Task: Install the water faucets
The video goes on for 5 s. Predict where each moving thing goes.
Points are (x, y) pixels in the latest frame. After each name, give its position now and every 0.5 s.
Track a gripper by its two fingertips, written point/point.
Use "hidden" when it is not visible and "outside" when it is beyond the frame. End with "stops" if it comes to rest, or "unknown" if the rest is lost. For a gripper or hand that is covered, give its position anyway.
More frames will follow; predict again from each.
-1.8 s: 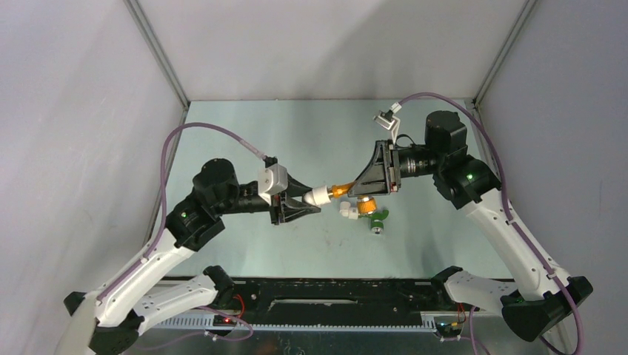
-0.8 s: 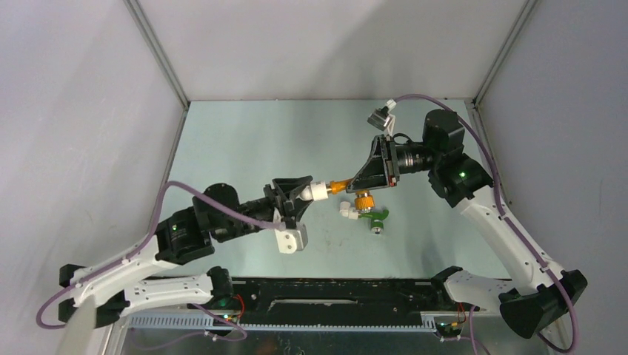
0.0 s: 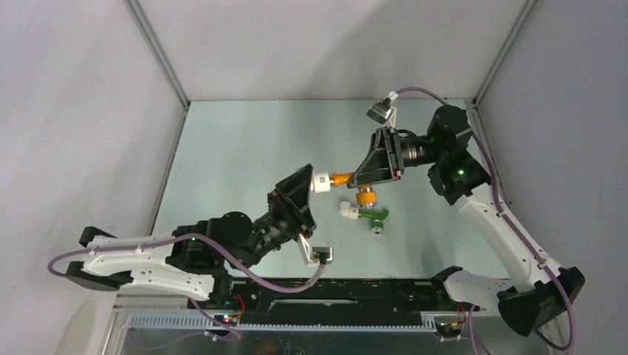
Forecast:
orange faucet: (360, 187) (358, 189) (360, 186) (369, 186) (373, 186) (371, 186) (367, 187) (362, 189) (358, 194) (360, 194) (358, 188)
white elbow pipe fitting: (317, 182) (313, 183) (315, 180) (326, 179) (331, 178) (329, 181) (324, 183) (318, 183) (313, 190) (318, 197) (317, 189)
robot's left gripper: (315, 170)/(313, 176) (319, 168)/(314, 180) (316, 170)/(313, 189) (285, 146)/(312, 182) (295, 154)/(310, 153) (323, 180)/(323, 168) (328, 175)/(328, 172) (323, 173)/(325, 175) (317, 185)/(319, 198) (325, 201)/(325, 209) (323, 189)/(319, 204)
robot's right gripper: (347, 183)/(346, 184) (346, 184)/(345, 185) (348, 178)/(347, 179) (360, 177)/(360, 177) (362, 181)/(362, 181) (360, 180)/(360, 180) (357, 181)/(357, 181) (352, 184)/(351, 184) (346, 189)/(345, 190) (349, 193)/(347, 193) (346, 186)/(345, 187)

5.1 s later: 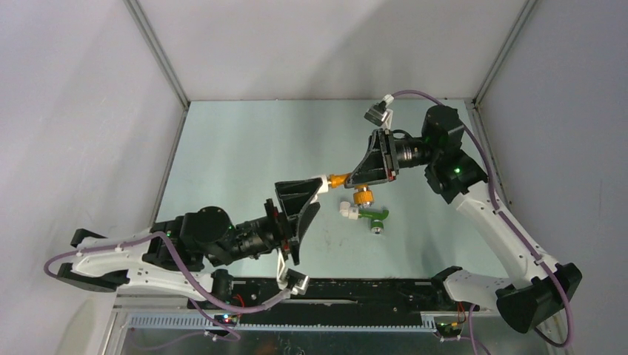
orange faucet: (358, 186) (365, 184) (367, 188) (367, 188) (370, 188) (368, 189) (365, 192) (369, 195) stops
robot's left gripper: (321, 183)/(320, 205) (285, 153)/(314, 194) (291, 139)/(315, 150) (324, 183)/(333, 174) (336, 187)/(336, 183) (332, 185)/(334, 185) (326, 185)/(329, 195) (328, 184)/(332, 197) (329, 181)/(331, 192) (327, 176)/(327, 184) (315, 166)/(317, 191)
robot's right gripper: (345, 182)/(344, 183) (352, 180)/(352, 181) (355, 185)/(355, 186) (356, 184)/(355, 184) (358, 182)/(358, 182) (357, 183)/(357, 182) (353, 187)/(352, 187) (356, 191)/(355, 190) stops

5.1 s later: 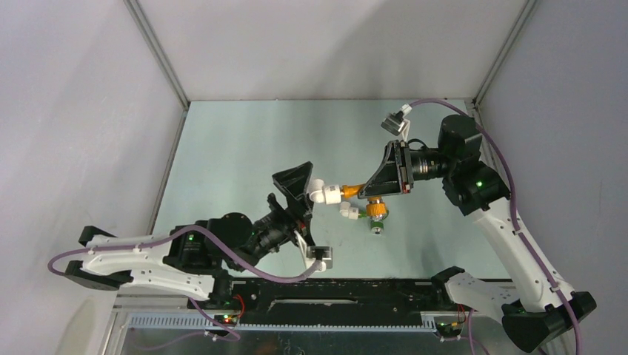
robot's left gripper: (311, 165)/(315, 192) (303, 172)/(324, 209) (288, 159)/(311, 161) (332, 194)/(336, 178) (341, 184)/(341, 180) (334, 183)/(337, 188) (334, 190)/(337, 202) (340, 196)/(339, 202) (323, 178)/(328, 208) (287, 150)/(317, 172) (309, 181)/(323, 176)

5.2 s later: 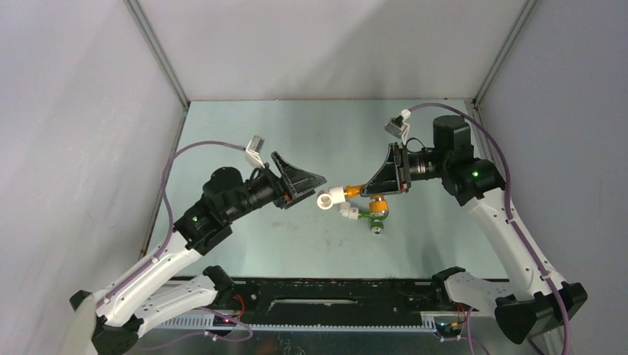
orange faucet: (374, 196) (375, 195) (376, 194) (378, 193) (374, 191) (374, 189) (375, 184) (374, 183) (372, 187) (369, 195) (369, 195)
white elbow pipe fitting: (331, 198) (332, 197) (334, 199) (336, 201) (333, 197) (332, 193) (332, 186) (332, 181) (332, 182) (328, 192) (328, 190)
robot's left gripper: (314, 189)/(324, 178) (328, 198)/(333, 182) (336, 194)/(337, 186) (336, 191)/(337, 189) (332, 176)/(332, 176) (304, 175)/(321, 174) (330, 185)/(327, 167) (340, 181)/(339, 176) (328, 183)/(333, 187) (322, 181)/(325, 194) (326, 180)/(325, 187)
robot's right gripper: (361, 192)/(361, 192) (362, 191)/(363, 191) (363, 187)/(364, 187) (363, 186)/(364, 187) (361, 183)/(362, 184) (361, 181)/(362, 182) (363, 174)/(363, 173) (364, 169)/(364, 167) (361, 180)/(361, 179) (355, 188)/(355, 187) (359, 192)/(357, 191)

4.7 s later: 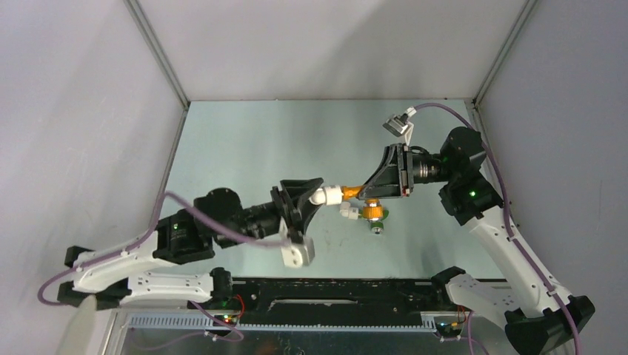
orange faucet: (368, 199) (370, 193) (376, 193) stops
white elbow pipe fitting: (327, 196) (329, 185) (335, 182) (337, 185) (337, 185) (339, 181) (339, 184) (342, 198) (344, 188) (338, 187) (338, 190)
robot's left gripper: (324, 185)/(325, 196) (326, 171)/(321, 192) (285, 164)/(312, 198) (304, 178)/(315, 170) (337, 192)/(338, 177) (342, 178)/(344, 174) (340, 179)/(344, 188) (342, 188)/(343, 199) (342, 173)/(335, 193) (303, 141)/(328, 186) (310, 151)/(331, 160)
robot's right gripper: (357, 192)/(356, 192) (359, 189)/(358, 189) (368, 185)/(368, 185) stops

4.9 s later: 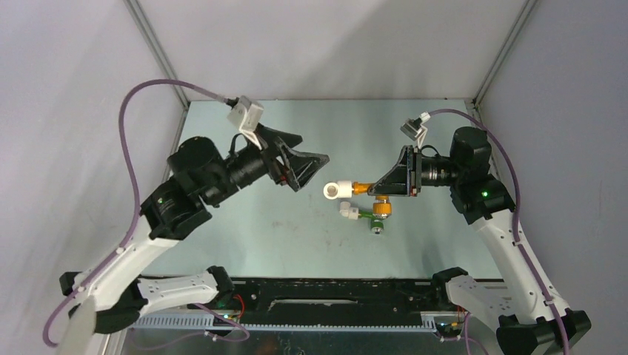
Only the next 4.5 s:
orange faucet: (378, 196) (379, 197) (379, 197) (377, 195) (367, 193) (348, 199) (327, 209) (321, 210) stops
white elbow pipe fitting: (338, 189) (338, 193) (338, 197) (339, 203) (334, 208) (320, 215) (306, 227) stops
robot's left gripper: (303, 138)/(328, 156) (337, 188)/(344, 180) (345, 191)/(348, 187) (342, 192)/(350, 195) (321, 197)/(341, 210) (279, 171)/(310, 186) (277, 176)/(308, 187) (267, 179)/(297, 183) (220, 181)/(250, 176) (209, 189)/(237, 183)
robot's right gripper: (368, 189)/(368, 190) (368, 189)/(368, 189) (369, 189)/(369, 189) (368, 188)/(368, 189) (362, 176)/(363, 178) (334, 197)/(337, 198) (316, 212)/(320, 212) (314, 200)/(335, 197) (385, 166)/(413, 166) (411, 186)/(439, 189)

